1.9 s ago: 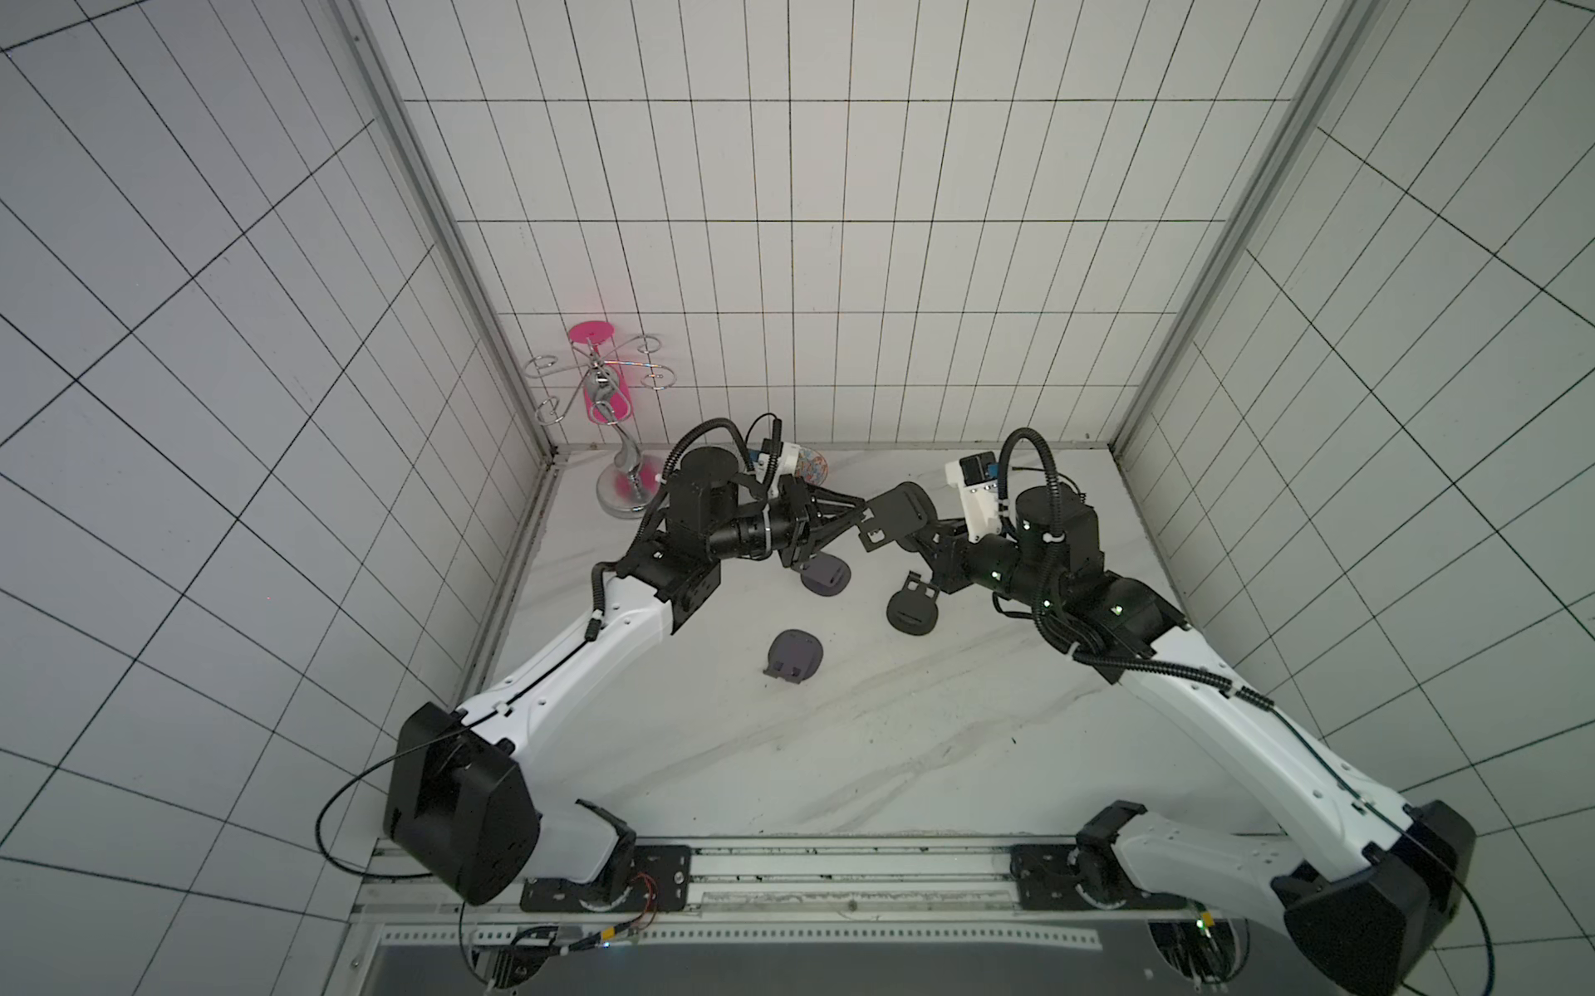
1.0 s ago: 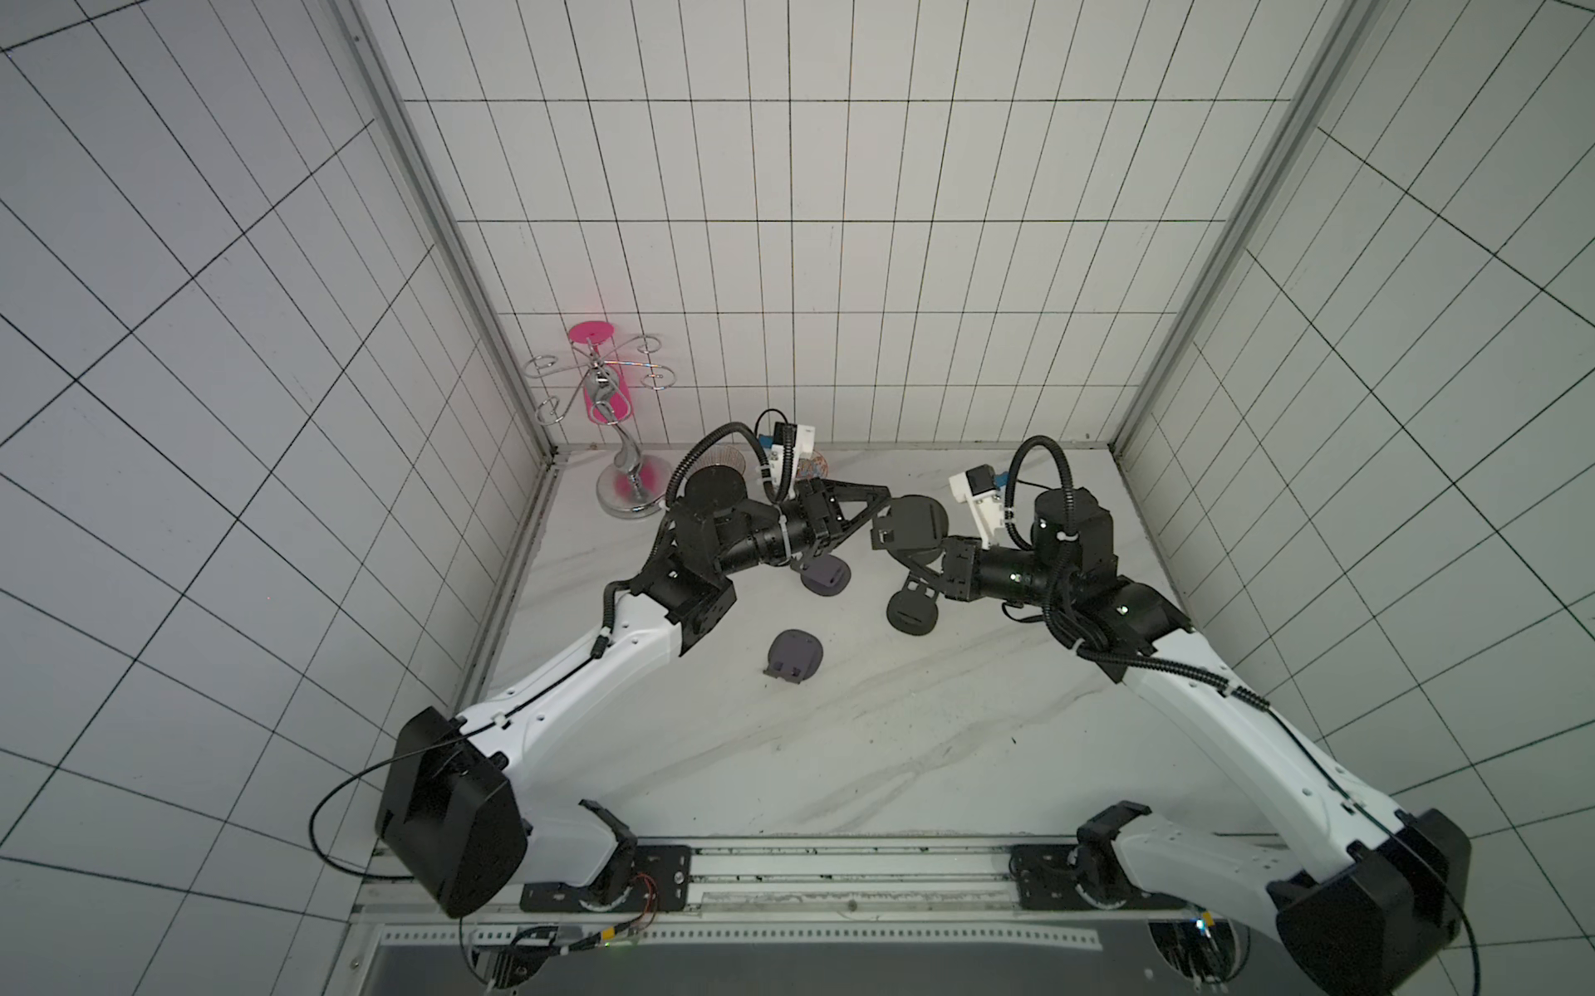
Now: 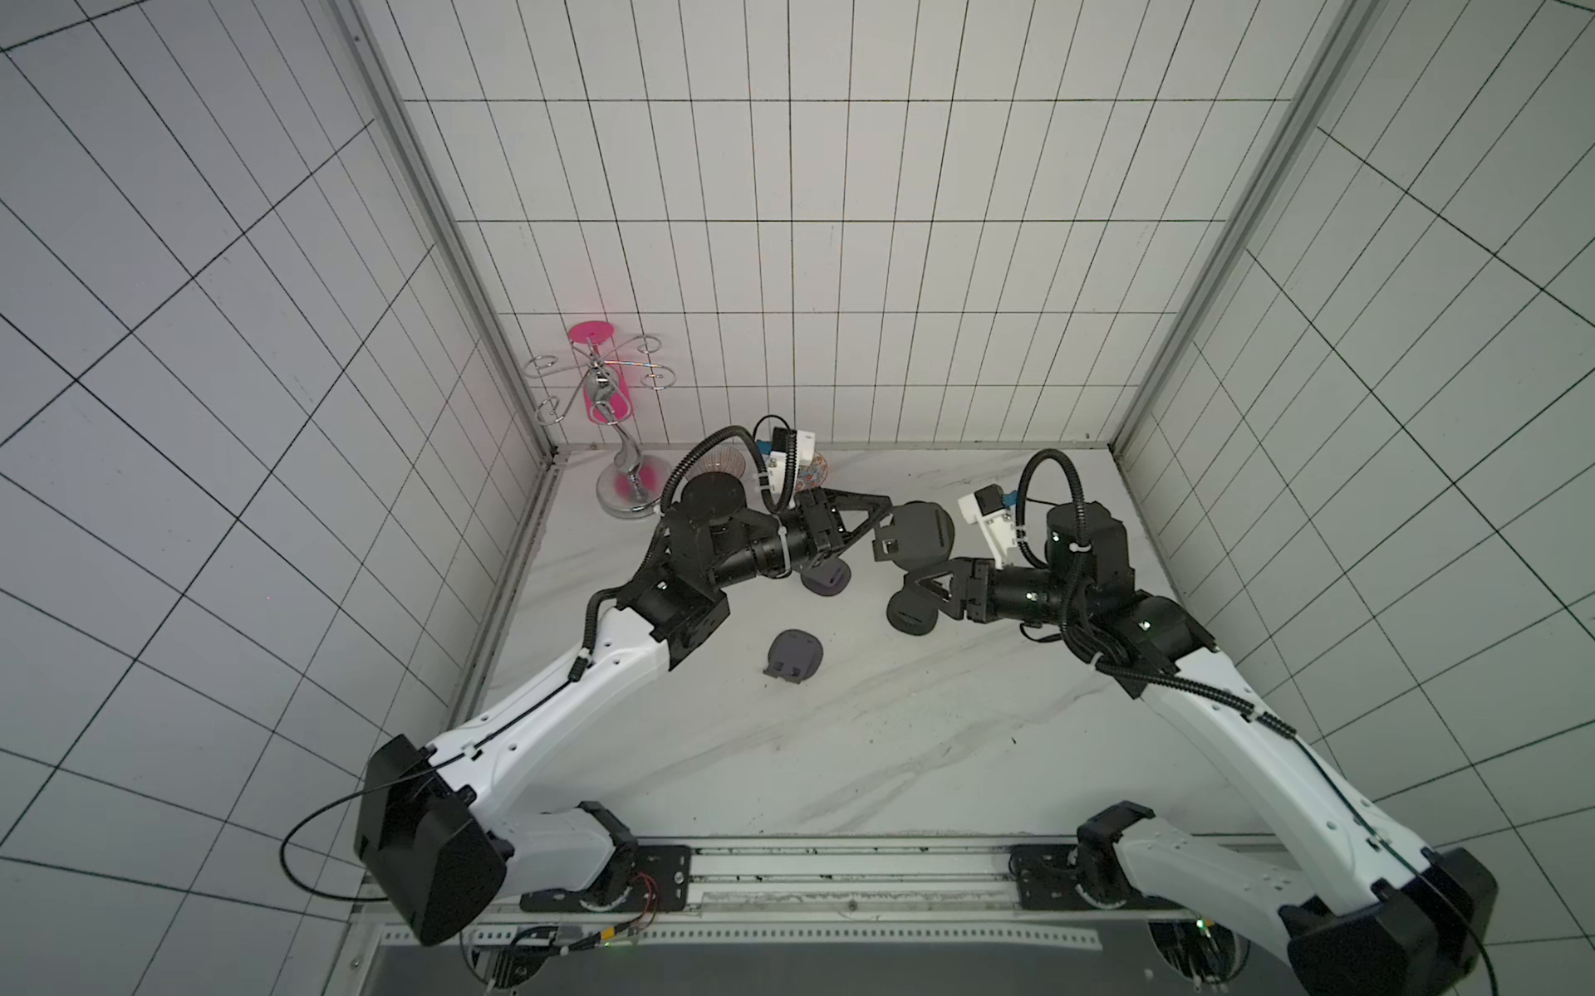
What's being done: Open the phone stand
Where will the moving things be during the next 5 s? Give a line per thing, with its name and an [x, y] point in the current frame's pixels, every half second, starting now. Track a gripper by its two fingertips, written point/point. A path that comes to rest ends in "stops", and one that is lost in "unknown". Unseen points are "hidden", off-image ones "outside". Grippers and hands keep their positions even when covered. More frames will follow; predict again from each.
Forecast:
dark grey phone stand: [915, 535] [899, 546] [891, 543] [893, 538] [897, 535] [908, 525] [922, 498] [932, 477] [942, 469] [929, 507] [922, 558]
robot's left gripper: [884, 506]/[888, 502] [857, 522]/[861, 516] [848, 521]/[851, 515] [855, 524]/[858, 518] [860, 527]/[863, 521] [871, 525]/[874, 519] [898, 499]/[897, 494] [905, 484]/[904, 480] [921, 470]/[920, 467] [924, 491]/[930, 483] [855, 477]/[871, 483]
robot's right gripper: [906, 580]/[921, 579] [937, 574]/[954, 567] [921, 569]/[937, 565] [906, 563]/[918, 561] [901, 551]/[902, 551] [910, 550]/[911, 550] [922, 514]/[923, 514] [926, 499]/[926, 499] [933, 497]/[933, 497] [921, 534]/[921, 534] [931, 576]/[932, 576]

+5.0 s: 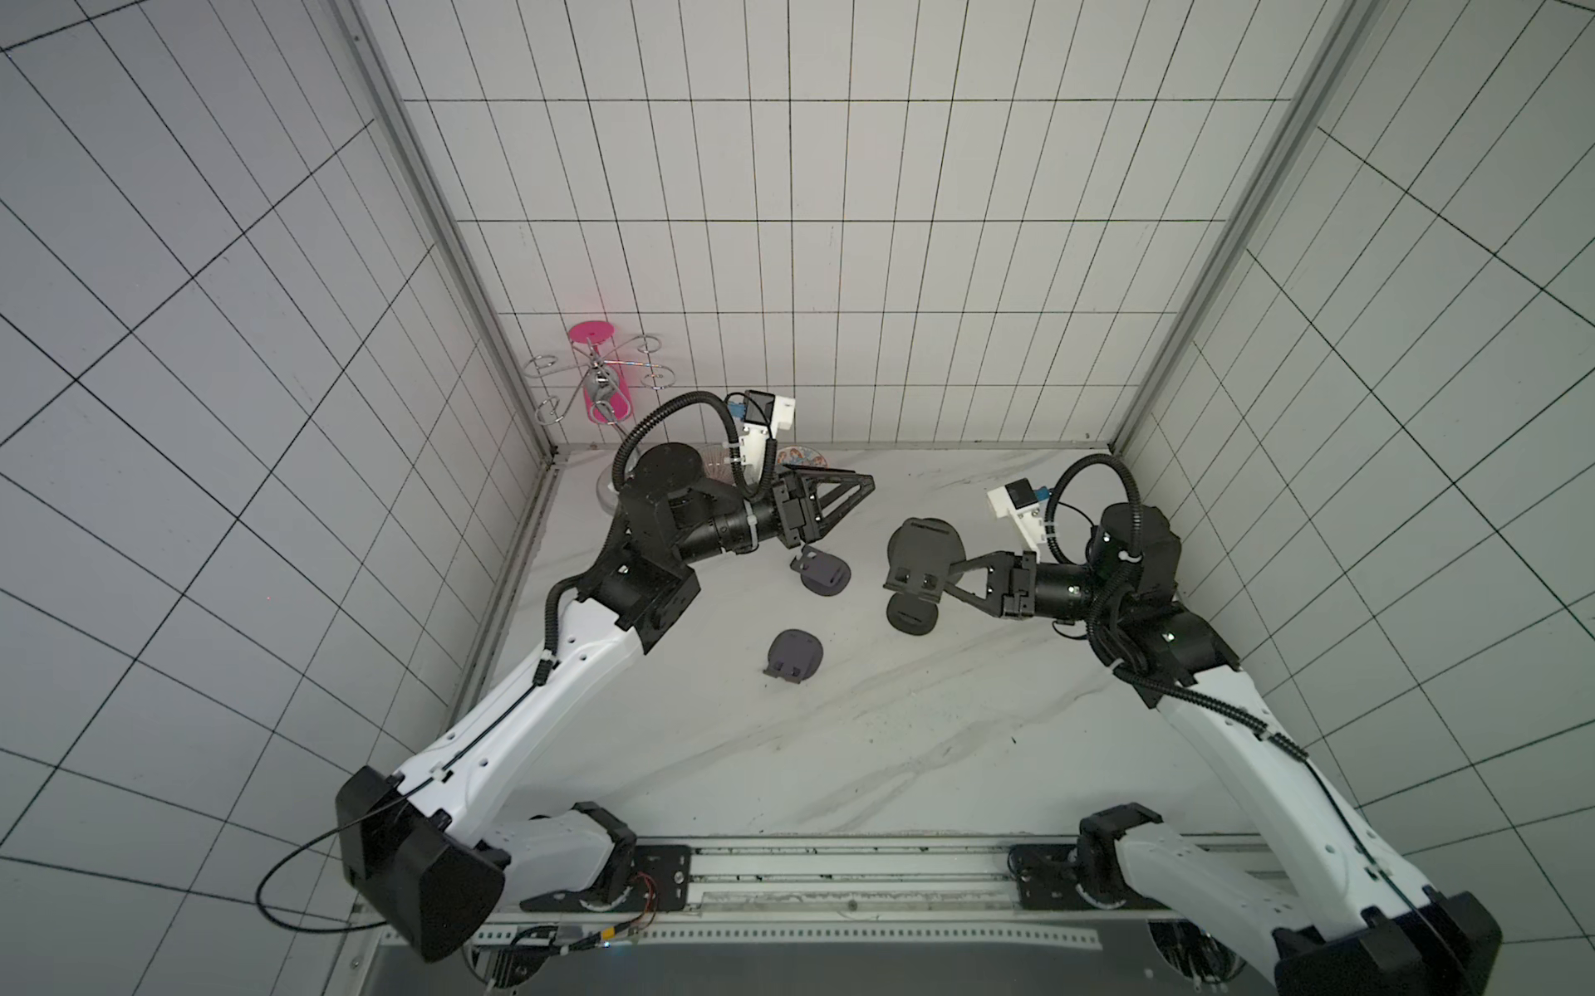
robot's left gripper: [855, 477]/[871, 483] [904, 522]/[918, 532] [900, 496]/[918, 510] [919, 520]/[937, 536] [928, 531]/[941, 545] [916, 509]/[934, 527] [920, 512]/[932, 528] [945, 549]/[953, 564] [951, 569]/[951, 570] [949, 556]/[949, 556] [943, 542]/[944, 543]

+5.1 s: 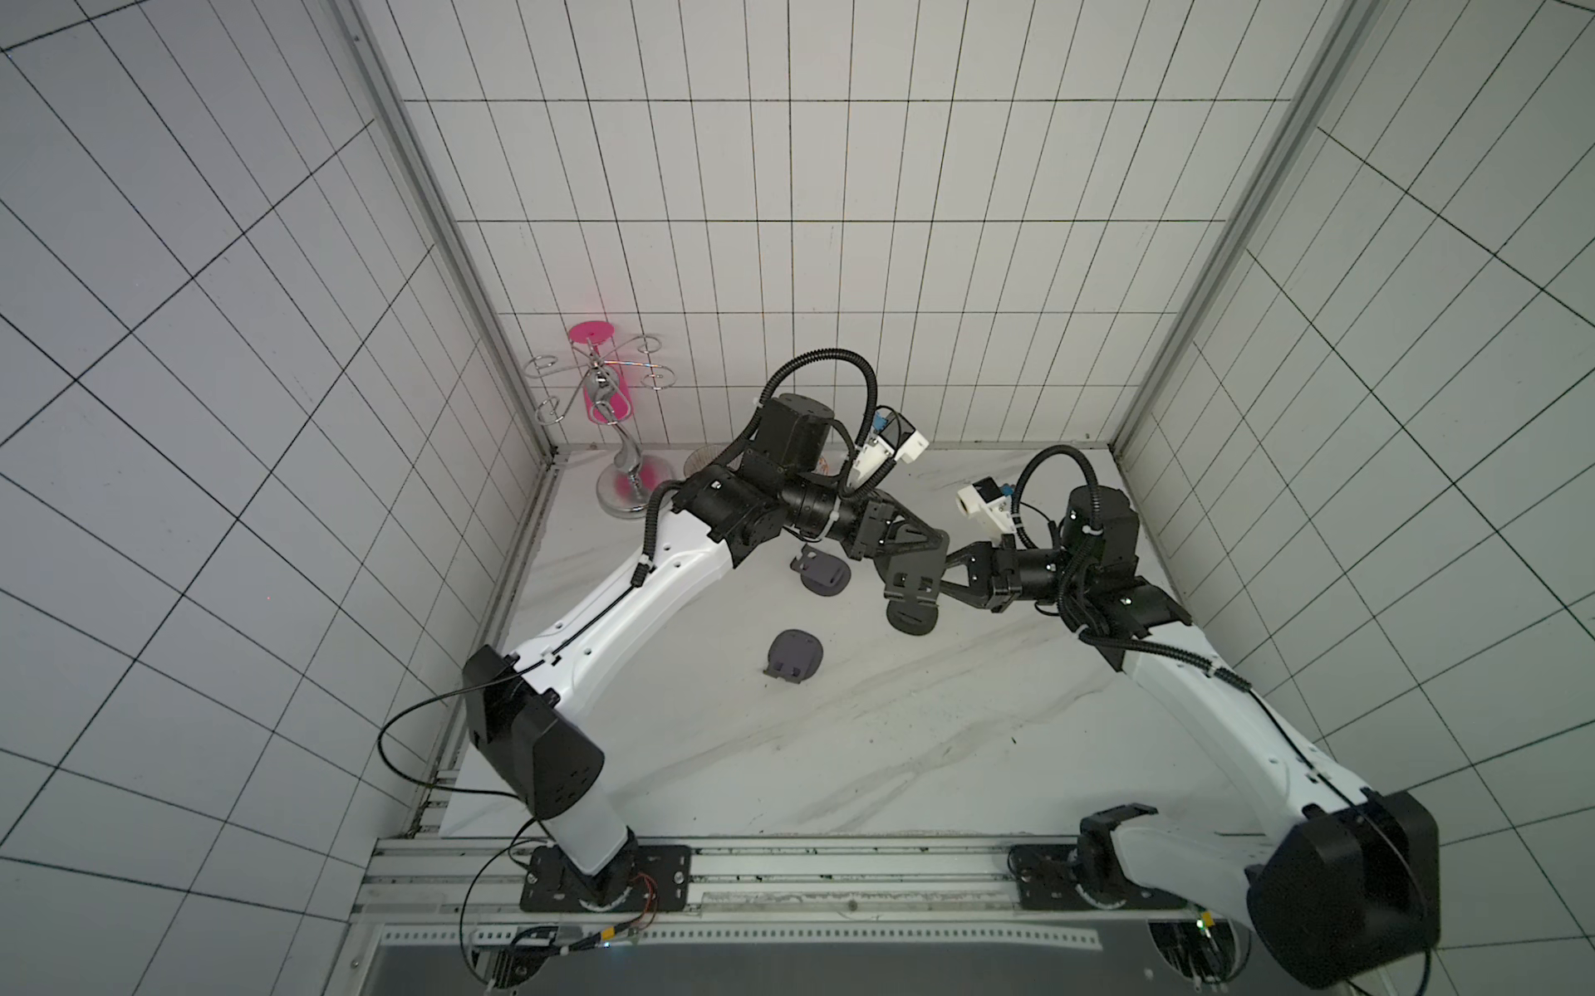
dark grey phone stand: [910, 563] [900, 565] [907, 560] [907, 566] [902, 572] [911, 555] [946, 530] [994, 546] [1014, 577] [1025, 595] [1022, 604]
robot's left gripper: [941, 543]/[942, 543] [932, 545]/[933, 546] [943, 529]/[943, 530] [943, 536]/[944, 536] [933, 546]/[934, 547] [928, 528]/[929, 528] [967, 498]/[967, 499] [1030, 509]/[1030, 509] [1036, 551]/[1036, 551] [1053, 573]/[1053, 573] [1046, 579]/[1048, 581]
robot's right gripper: [913, 578]/[913, 578] [901, 588]/[901, 589] [907, 595]/[907, 595] [903, 598]/[904, 598] [898, 604]/[898, 605] [903, 588]/[903, 589] [967, 558]/[971, 574] [1046, 584]/[1056, 603] [1082, 603]/[1101, 622] [1074, 621]/[1093, 641] [1072, 626]/[1092, 645]

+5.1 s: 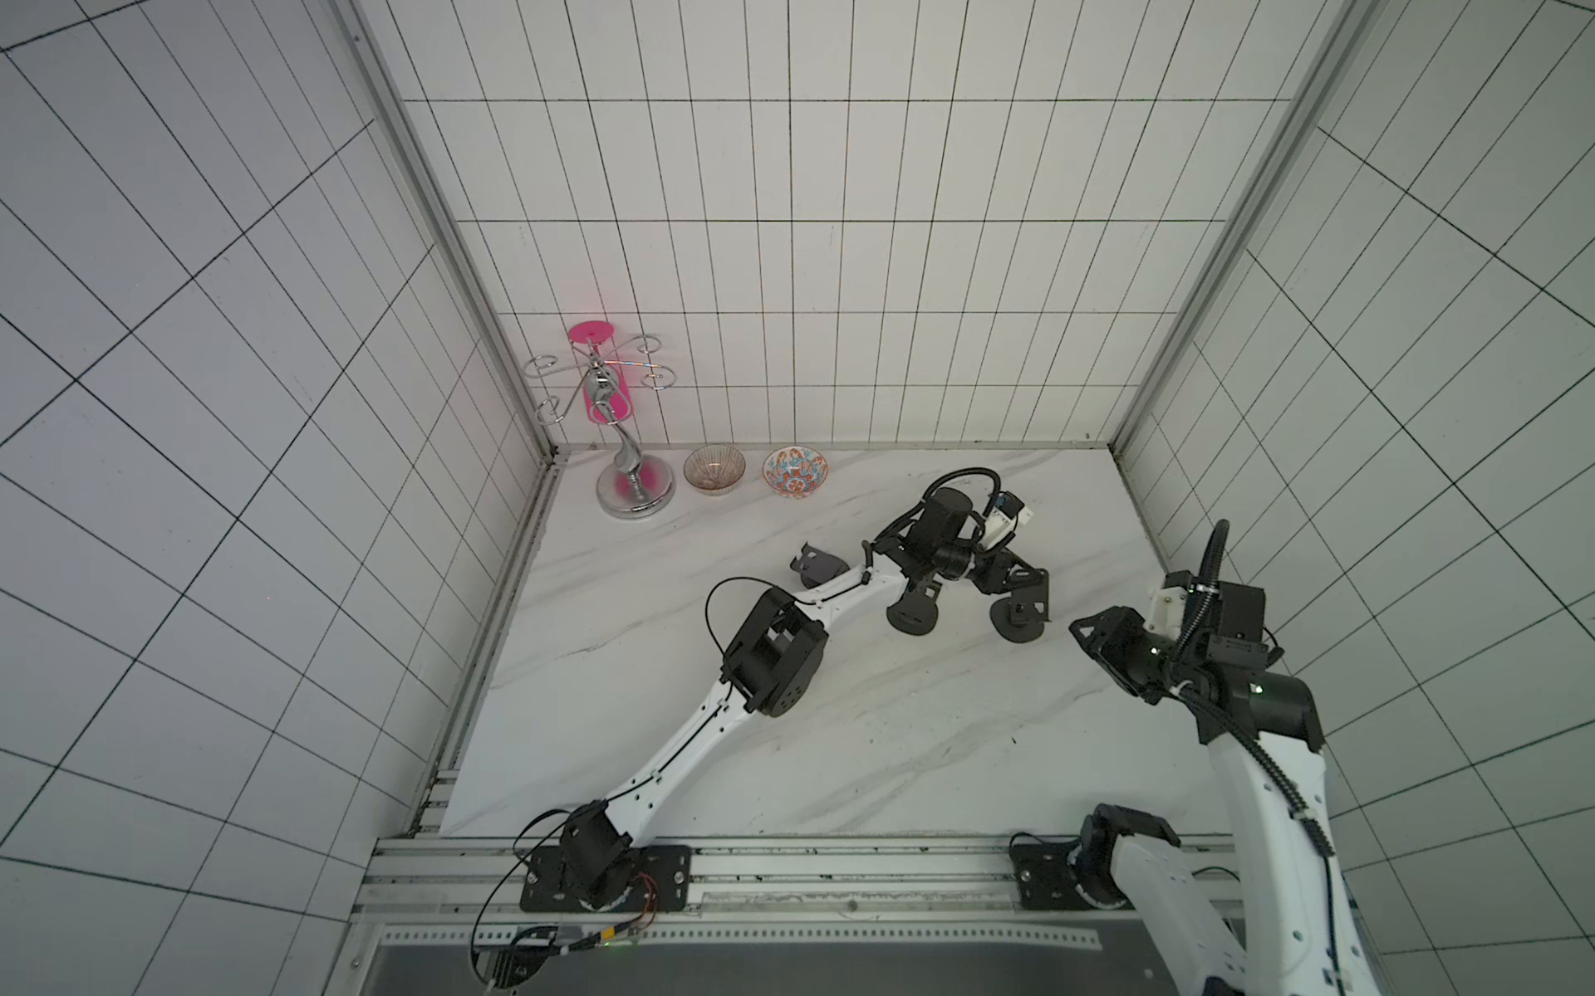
dark grey phone stand: [915, 605] [915, 605] [915, 605] [915, 605] [915, 608] [916, 617] [917, 622] [917, 622] [916, 624] [909, 635] [902, 652]
robot's left gripper: [1044, 578]/[1049, 583] [1031, 572]/[1050, 585] [960, 495]/[981, 509] [928, 555]/[948, 565] [925, 580]/[942, 589] [905, 561]/[926, 567] [888, 615]/[904, 612] [881, 643]/[893, 631] [890, 645]/[900, 632] [886, 666]/[897, 653] [872, 656]/[885, 645]
robot's right gripper: [1072, 626]/[1092, 645] [1074, 627]/[1093, 646] [1049, 615]/[1070, 635] [984, 608]/[1004, 622] [980, 606]/[999, 620] [985, 607]/[1006, 620] [951, 584]/[978, 593] [922, 583]/[950, 587] [919, 594]/[939, 596] [929, 613]/[935, 614] [924, 628]/[943, 632]

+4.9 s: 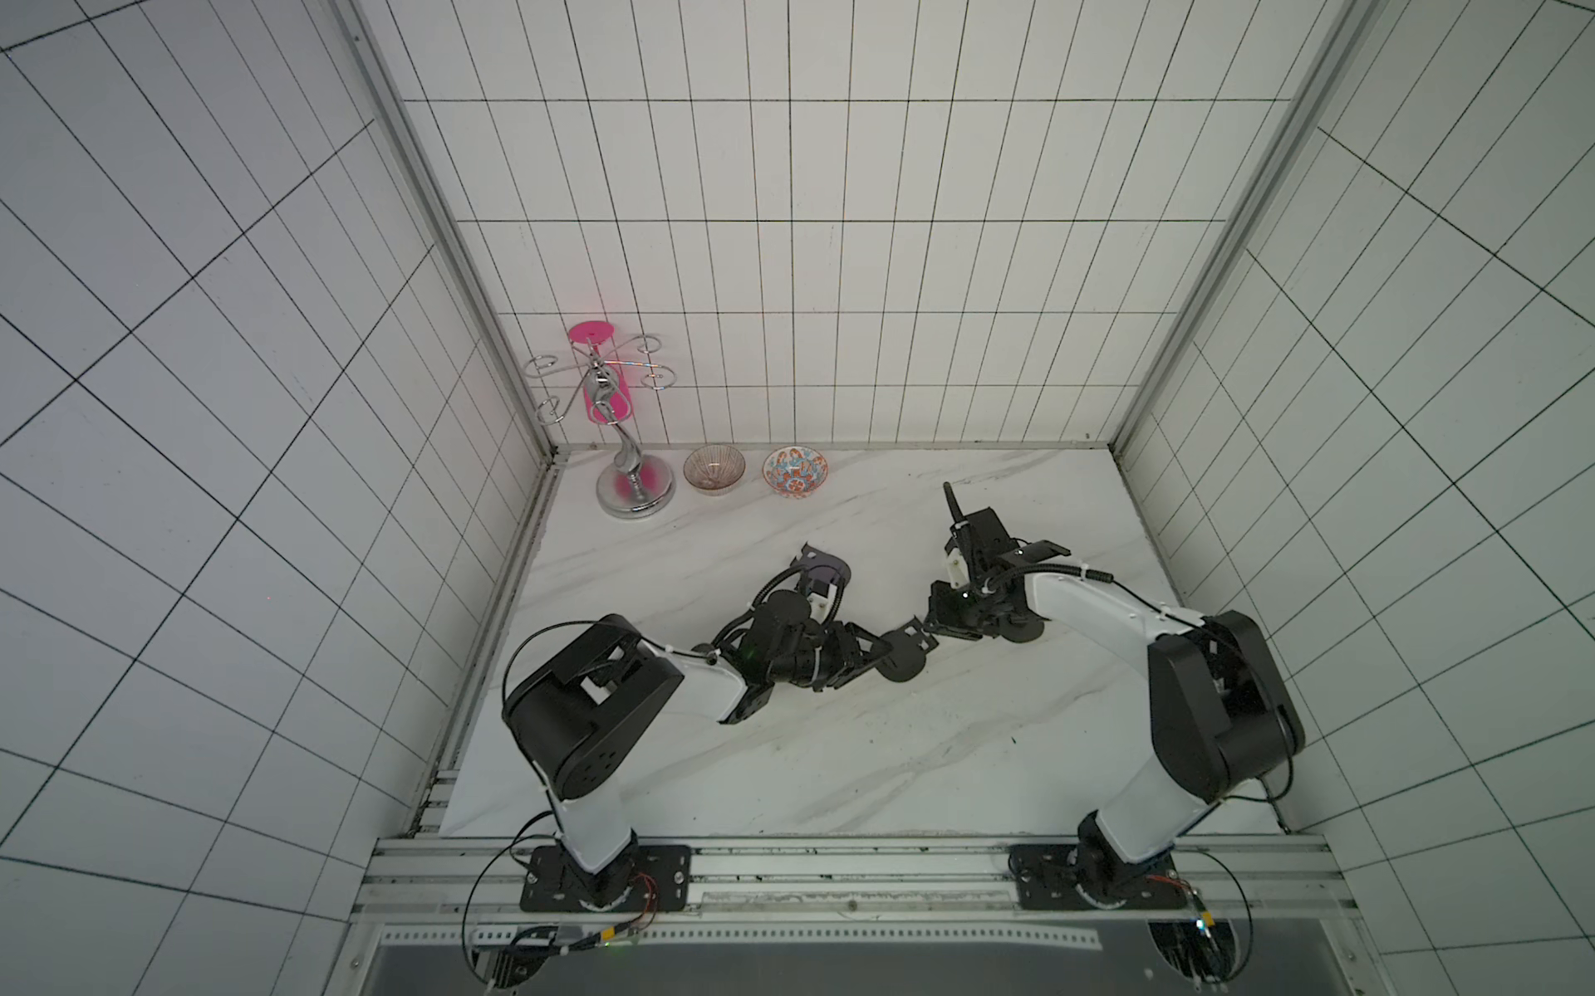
robot's left gripper: [878, 659]/[891, 648] [875, 664]/[888, 654] [872, 672]/[887, 660] [880, 658]/[894, 648] [859, 629]/[876, 620] [876, 615]/[891, 607] [880, 635]/[893, 627] [884, 634]/[898, 627] [892, 630]/[906, 623] [894, 641]/[907, 633] [896, 646]/[906, 641]

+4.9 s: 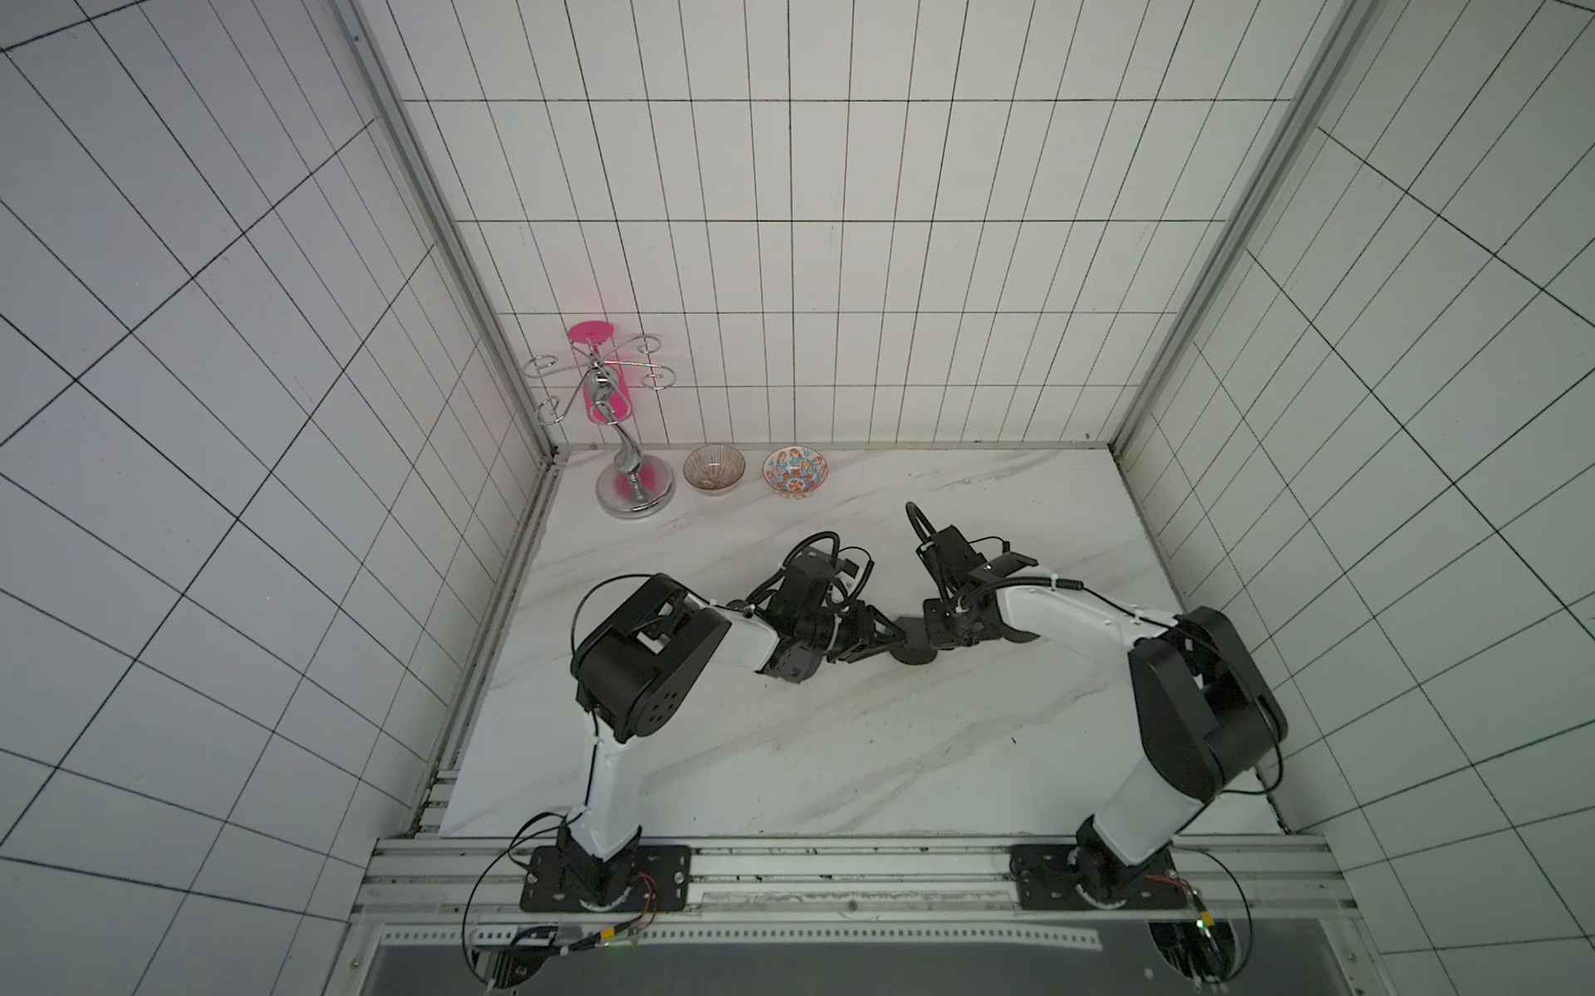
dark grey phone stand: [917, 640] [913, 640] [909, 639] [900, 636] [900, 583] [922, 545] stops
robot's left gripper: [895, 645]/[906, 638] [903, 640]/[910, 635] [911, 633]/[917, 630] [911, 633]/[911, 633] [903, 577]/[903, 576] [920, 535]/[920, 535] [918, 534]/[919, 533] [925, 531]/[926, 530] stops
robot's right gripper: [947, 634]/[948, 634] [951, 630]/[952, 630] [938, 633]/[939, 633] [927, 627]/[949, 624] [971, 619]/[994, 623] [940, 607]/[962, 612] [929, 591]/[947, 592] [924, 583]/[941, 585] [918, 574]/[932, 576] [926, 565]/[926, 565] [932, 564]/[933, 565]

